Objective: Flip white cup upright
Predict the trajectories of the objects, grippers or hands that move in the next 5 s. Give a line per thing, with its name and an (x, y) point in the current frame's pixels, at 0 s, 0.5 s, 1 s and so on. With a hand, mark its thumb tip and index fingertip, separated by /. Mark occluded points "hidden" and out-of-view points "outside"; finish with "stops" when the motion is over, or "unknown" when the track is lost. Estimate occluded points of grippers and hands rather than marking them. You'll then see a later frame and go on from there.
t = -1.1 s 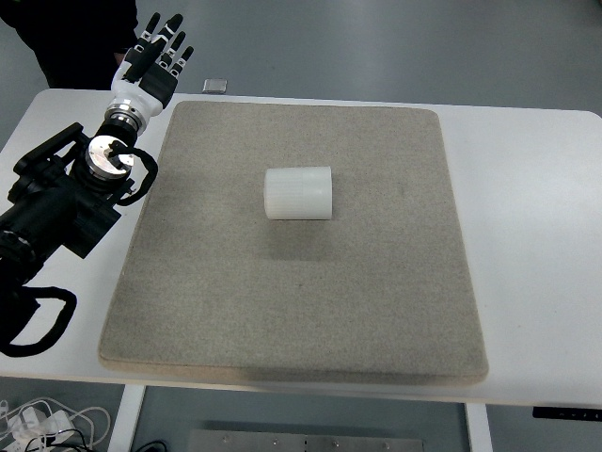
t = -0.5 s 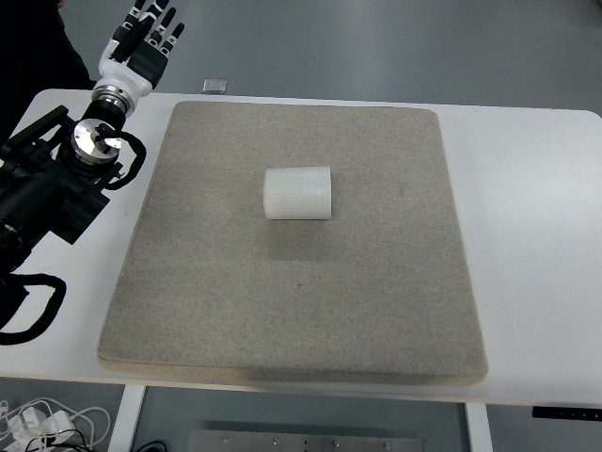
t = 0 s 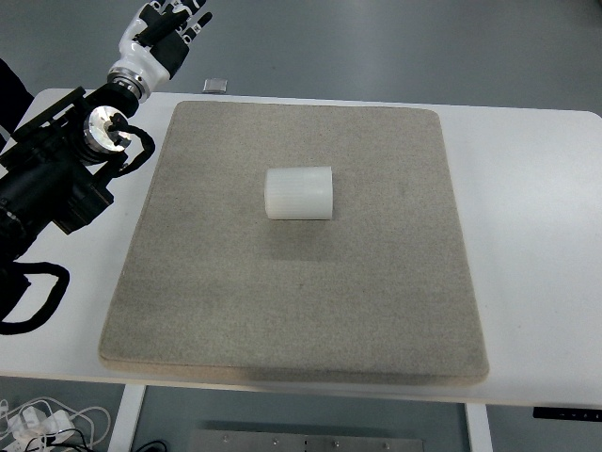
white cup: (298, 193) (298, 193) (298, 193) (298, 193) (298, 193) (298, 193) (297, 192) (300, 167) (305, 127) (305, 86) (283, 99)
black and white robot hand: (203, 0)/(179, 0) (332, 75)/(320, 12) (335, 135)/(349, 68) (324, 179)/(356, 115) (315, 202)/(348, 144) (311, 210)/(343, 155) (305, 215)/(336, 165) (307, 191)/(332, 139) (316, 147)/(330, 92) (311, 105)/(314, 37) (293, 117)/(278, 50)

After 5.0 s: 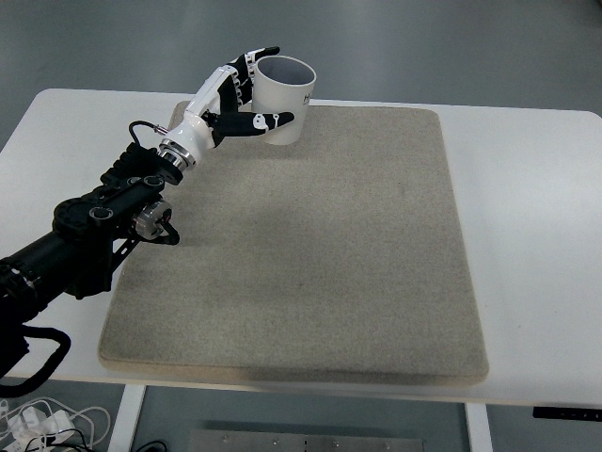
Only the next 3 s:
white cup: (283, 99) (274, 129) (271, 147) (264, 157) stops
black and white robot hand: (293, 117)/(278, 50) (285, 142)/(268, 84) (287, 152)/(268, 93) (290, 143)/(267, 79) (291, 85)/(265, 30) (244, 7)/(209, 2) (206, 15)/(179, 12)

